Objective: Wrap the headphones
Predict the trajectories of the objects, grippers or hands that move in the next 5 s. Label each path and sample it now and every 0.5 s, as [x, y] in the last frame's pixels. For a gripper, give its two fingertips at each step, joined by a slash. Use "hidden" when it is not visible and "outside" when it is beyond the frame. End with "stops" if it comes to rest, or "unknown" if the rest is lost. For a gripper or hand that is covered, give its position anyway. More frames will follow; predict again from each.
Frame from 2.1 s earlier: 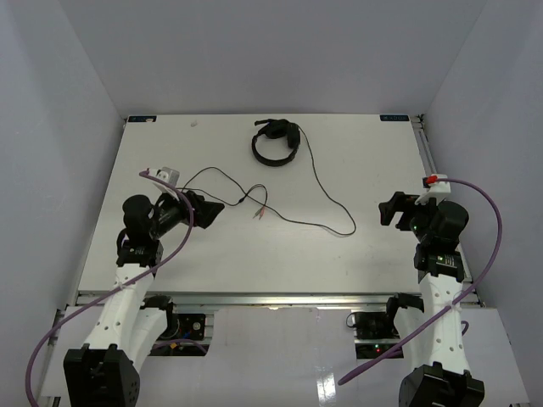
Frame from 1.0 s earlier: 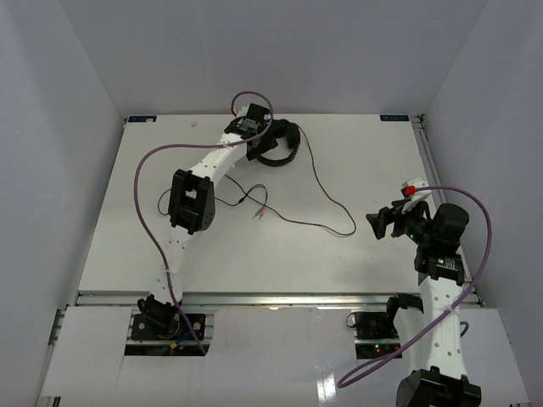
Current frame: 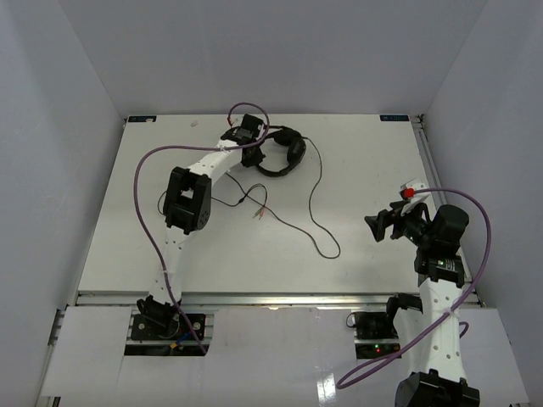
black headphones: [283, 149] [272, 140] [264, 131] [244, 101] [212, 71] [270, 145] [273, 168] [276, 188] [283, 188] [296, 155] [297, 109]
black headphone cable: [266, 204] [264, 217] [260, 212] [247, 193] [240, 185] [246, 196] [252, 195] [257, 194] [261, 194] [257, 192] [254, 189]
robot's left gripper: [255, 163]/[256, 163] [237, 144]/[239, 144] [230, 146]/[232, 146] [217, 123]/[218, 122] [180, 90]/[182, 88] [231, 142]/[233, 142] [242, 168]/[244, 169] [246, 171]/[247, 172] [253, 164]/[254, 166] [266, 131]/[268, 132] [264, 103]/[266, 103]
robot's right gripper: [365, 216]/[389, 204] [321, 210]/[334, 189] [289, 179]/[298, 161] [273, 213]/[273, 197] [273, 231]/[273, 230] [300, 181]/[300, 181] [323, 130]/[323, 130] [310, 118]/[310, 118] [311, 132]/[311, 132] [280, 174]/[280, 174] [278, 184]/[278, 182]

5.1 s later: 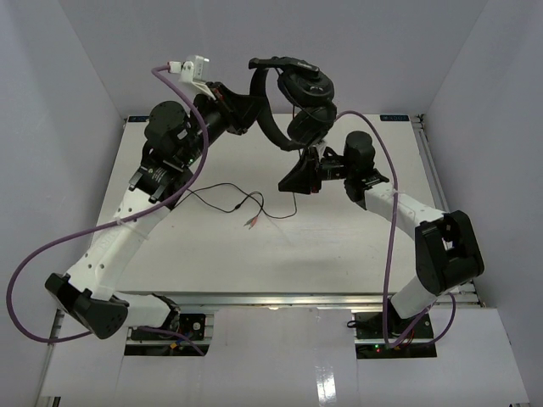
black headphones: [297, 100] [281, 48] [251, 48] [231, 53] [232, 71] [238, 85] [243, 87] [243, 77] [241, 66] [238, 57] [235, 54]
black headphone cable: [253, 188] [250, 176] [243, 174] [240, 173] [240, 179] [239, 184] [237, 185] [236, 188] [231, 189] [224, 186] [220, 185]
robot's left gripper: [264, 97]/[266, 97] [237, 59]/[239, 59] [204, 66]/[206, 66] [187, 66]/[189, 65] [185, 81]/[187, 80] [200, 100]/[202, 99] [203, 99]/[204, 99] [203, 88]/[205, 87] [203, 83]/[205, 82] [196, 70]/[198, 69] [197, 70]/[198, 69]
robot's right gripper: [278, 188]/[277, 185] [273, 208]/[272, 205] [276, 208]/[276, 208] [283, 200]/[283, 200] [284, 203]/[284, 203] [273, 218]/[273, 218] [261, 230]/[259, 227] [254, 242]/[251, 238] [248, 238]/[244, 233] [238, 228]/[233, 222] [215, 250]/[213, 248]

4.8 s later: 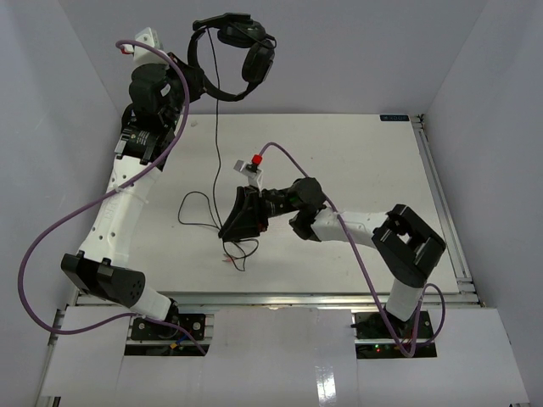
black headphones: [237, 52] [232, 57] [226, 78] [230, 105] [251, 138] [254, 162] [269, 188] [283, 202] [287, 195] [289, 186] [294, 158]
black headphone cable: [220, 185] [220, 186] [233, 192] [237, 198] [239, 197] [246, 192] [254, 195] [259, 198] [268, 192] [268, 193] [260, 193]
robot's left gripper: [198, 70]/[199, 69] [192, 71]/[194, 70] [183, 96]/[185, 95] [185, 99]/[187, 99] [219, 144]/[220, 144] [219, 155]/[220, 155] [237, 172]/[238, 173] [254, 180]/[256, 181] [257, 180]/[259, 181] [258, 170]/[259, 171] [259, 143]/[261, 143]
robot's right gripper: [221, 238]/[217, 235] [224, 248]/[224, 248] [264, 190]/[265, 190] [277, 198]/[277, 197] [287, 137]/[287, 137] [309, 115]/[309, 115] [301, 113]/[301, 113] [274, 128]/[274, 128] [307, 109]/[307, 109] [304, 135]/[304, 135] [274, 161]/[274, 161]

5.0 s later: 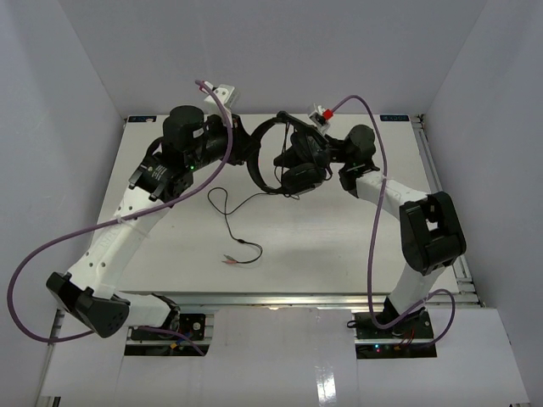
black headphones: [294, 158] [294, 131] [288, 83] [272, 69] [251, 108] [262, 180] [284, 192] [288, 203] [293, 191] [300, 181] [326, 136]
black headphone cable: [260, 193] [261, 188] [266, 176] [269, 170] [260, 179] [269, 204] [275, 201] [277, 203] [280, 197] [283, 194] [283, 176]
robot's left gripper: [259, 143]/[261, 143] [262, 127]/[263, 127] [240, 80]/[242, 80] [224, 71]/[226, 71] [207, 111]/[209, 111] [230, 170]/[231, 171] [251, 179]/[253, 180] [258, 190]/[260, 191] [259, 177]/[260, 178] [266, 162]/[267, 163] [286, 115]/[287, 116]
robot's right gripper: [273, 162]/[273, 162] [259, 179]/[258, 175] [269, 217]/[268, 213] [274, 222]/[274, 222] [283, 180]/[283, 180] [304, 140]/[304, 140] [295, 129]/[295, 129] [276, 136]/[276, 136] [293, 137]/[293, 137] [296, 144]/[296, 144] [270, 177]/[270, 176]

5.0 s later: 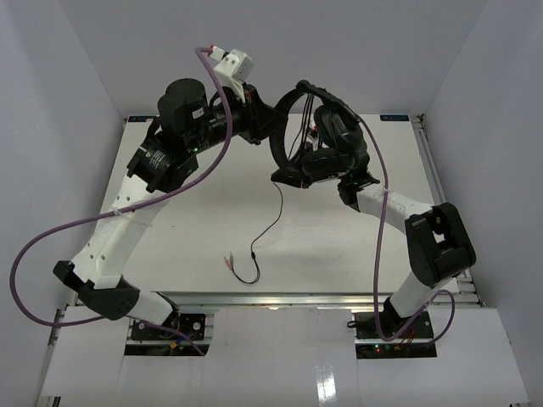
black headphones: [326, 136] [333, 96] [332, 91] [331, 89] [329, 85] [312, 83] [290, 82] [271, 82] [261, 97] [260, 147] [275, 173]
black headphone cable: [283, 176] [277, 170] [275, 168] [274, 167] [276, 165] [276, 160] [276, 155] [276, 151] [274, 154] [281, 165] [281, 170]
robot's left gripper: [286, 115]/[287, 116] [292, 83]/[294, 84] [290, 81]/[292, 82] [290, 80]/[291, 80] [287, 75]/[288, 76] [261, 66]/[263, 67] [239, 68]/[241, 68] [221, 80]/[223, 80] [219, 95]/[221, 95] [225, 143]/[226, 143] [239, 165]/[241, 166]
robot's right gripper: [270, 177]/[270, 176] [249, 201]/[249, 200] [239, 218]/[238, 215] [234, 218]/[231, 214] [231, 219]/[231, 219] [285, 205]/[285, 205] [283, 211]/[283, 211] [291, 205]/[291, 205] [284, 184]/[284, 184] [308, 137]/[308, 137] [307, 127]/[307, 127]

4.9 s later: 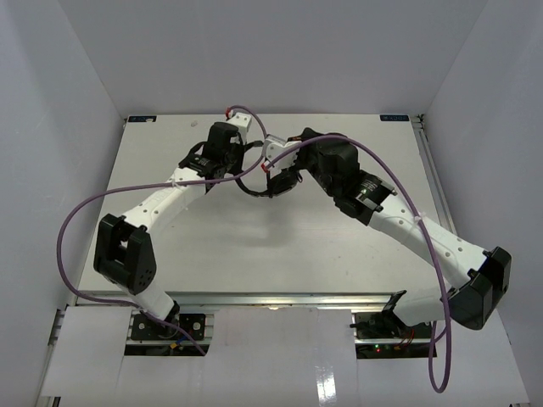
black headphones: [271, 169] [285, 186] [288, 197] [291, 194] [296, 183] [305, 161] [308, 122] [299, 92] [278, 114] [270, 152] [281, 192]
black headphone cable: [279, 168] [286, 176] [287, 185] [289, 186] [293, 179] [295, 170] [297, 142] [292, 123] [281, 146] [279, 173] [283, 198]
robot's left gripper: [236, 160]/[238, 161] [252, 171]/[254, 171] [258, 181]/[260, 182] [259, 177]/[260, 178] [262, 163]/[263, 164] [268, 149]/[270, 149] [272, 122]/[274, 122] [249, 75]/[252, 76] [228, 99]/[230, 99] [232, 139]/[234, 140] [248, 176]/[249, 176]
robot's right gripper: [306, 129]/[306, 129] [299, 125]/[299, 125] [285, 137]/[285, 136] [291, 143]/[291, 143] [287, 157]/[287, 157] [273, 163]/[273, 162] [262, 193]/[262, 191] [263, 219]/[263, 218] [283, 207]/[283, 207] [306, 204]/[306, 204] [315, 160]/[315, 160]

